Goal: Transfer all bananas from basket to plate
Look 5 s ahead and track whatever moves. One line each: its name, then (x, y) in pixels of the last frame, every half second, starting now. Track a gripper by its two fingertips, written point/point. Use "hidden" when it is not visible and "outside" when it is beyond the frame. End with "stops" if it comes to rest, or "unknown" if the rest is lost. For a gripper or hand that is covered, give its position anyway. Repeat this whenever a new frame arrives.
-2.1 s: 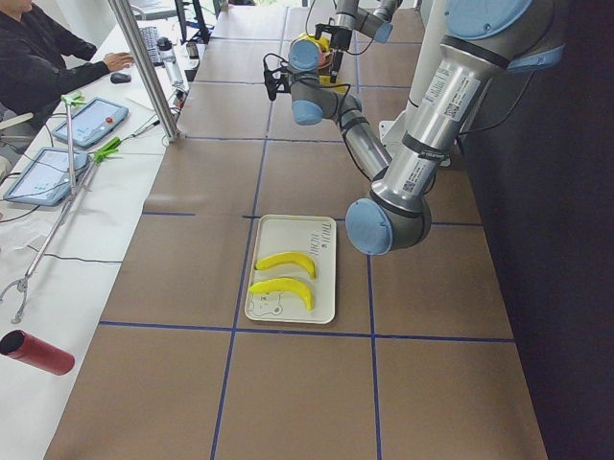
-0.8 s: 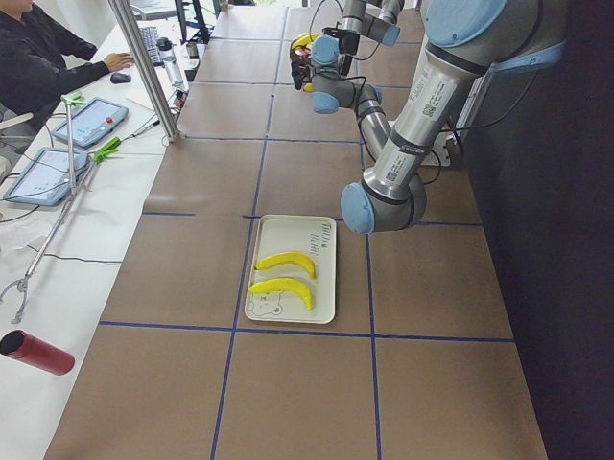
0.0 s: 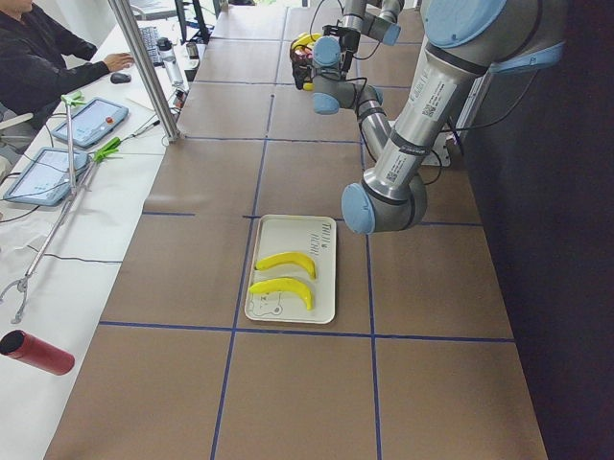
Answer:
brown-spotted yellow banana: (324, 88) (311, 128) (298, 168) (285, 208) (286, 227) (289, 243) (290, 249) stops
robot's left gripper: (322, 90)/(321, 81) (307, 97)/(305, 88) (279, 145)/(276, 138) (274, 213)/(272, 206) (279, 242)/(277, 235) (280, 246)/(278, 238) (280, 234)/(274, 214) (285, 194)/(280, 174) (290, 177)/(283, 157) stops
robot's right gripper: (343, 85)/(340, 89) (344, 78)/(339, 85) (342, 76)/(338, 81) (338, 76)/(334, 80) (336, 77)/(333, 81) (335, 76)/(332, 80) (317, 63)/(316, 62) (320, 41)/(316, 35) (325, 31)/(322, 26) (323, 37)/(322, 31) (321, 40)/(320, 34)

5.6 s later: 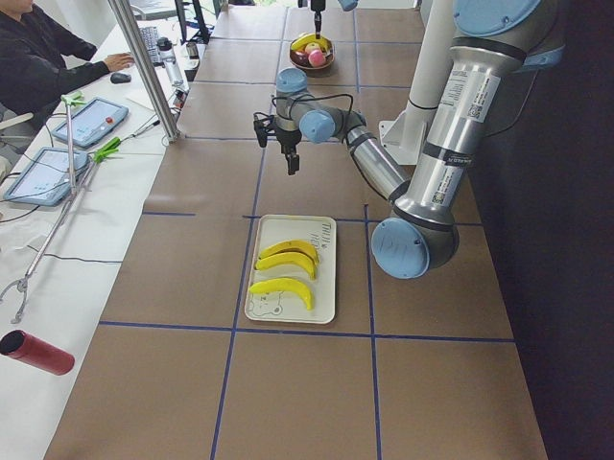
yellow banana: (310, 41) (305, 30) (299, 28) (291, 49) hidden hidden (308, 96) (309, 97) (310, 97) (308, 99) (304, 102)
robot's left gripper: (292, 174)/(285, 154) (292, 174)/(285, 155) (292, 169)/(286, 149) (292, 141)/(286, 120) (296, 116)/(288, 93) (296, 102)/(287, 79) (301, 104)/(292, 81) (306, 104)/(298, 83) (307, 104)/(301, 87) (305, 97)/(302, 89) (301, 101)/(298, 92)
robot's right gripper: (320, 40)/(319, 37) (317, 30)/(316, 27) (308, 24)/(307, 22) (303, 46)/(302, 46) (314, 78)/(313, 77) (326, 94)/(324, 93) (327, 93)/(325, 93) (327, 93)/(326, 92) (327, 93)/(326, 92) (327, 92)/(325, 92) (329, 85)/(327, 86)

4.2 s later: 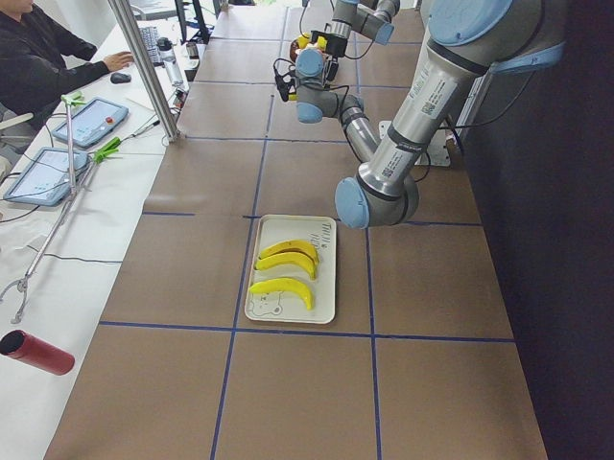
yellow banana: (310, 98) (306, 101) (302, 105) (289, 153) (281, 189) (285, 205) (288, 220) (290, 228) (291, 234) stops
robot's left gripper: (306, 100)/(302, 89) (304, 98)/(301, 90) (295, 107)/(292, 99) (280, 152)/(278, 144) (271, 209)/(269, 201) (275, 228)/(272, 220) (279, 228)/(276, 220) (283, 230)/(280, 223) (284, 232)/(278, 213) (265, 231)/(264, 209) (249, 265)/(253, 237)
robot's right gripper: (327, 93)/(326, 92) (328, 89)/(326, 89) (330, 83)/(327, 84) (330, 78)/(327, 80) (328, 78)/(326, 80) (326, 77)/(324, 78) (313, 61)/(312, 60) (306, 48)/(303, 42) (302, 36)/(297, 28) (298, 19)/(292, 11) (301, 8)/(296, 1)

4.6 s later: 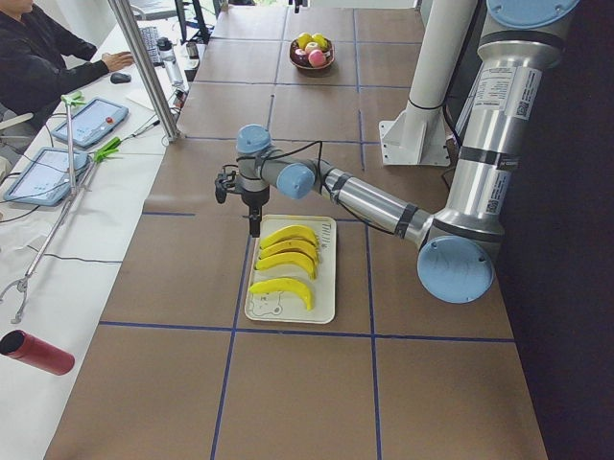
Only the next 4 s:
robot's left gripper: (257, 237)/(259, 214) (251, 277)/(256, 248) (266, 326)/(271, 292) (279, 349)/(282, 313) (278, 342)/(280, 306) stops
robot's right gripper: (298, 15)/(292, 7) (302, 7)/(297, 0) (307, 9)/(304, 2) (308, 8)/(305, 1) (308, 4)/outside (311, 5)/outside stops

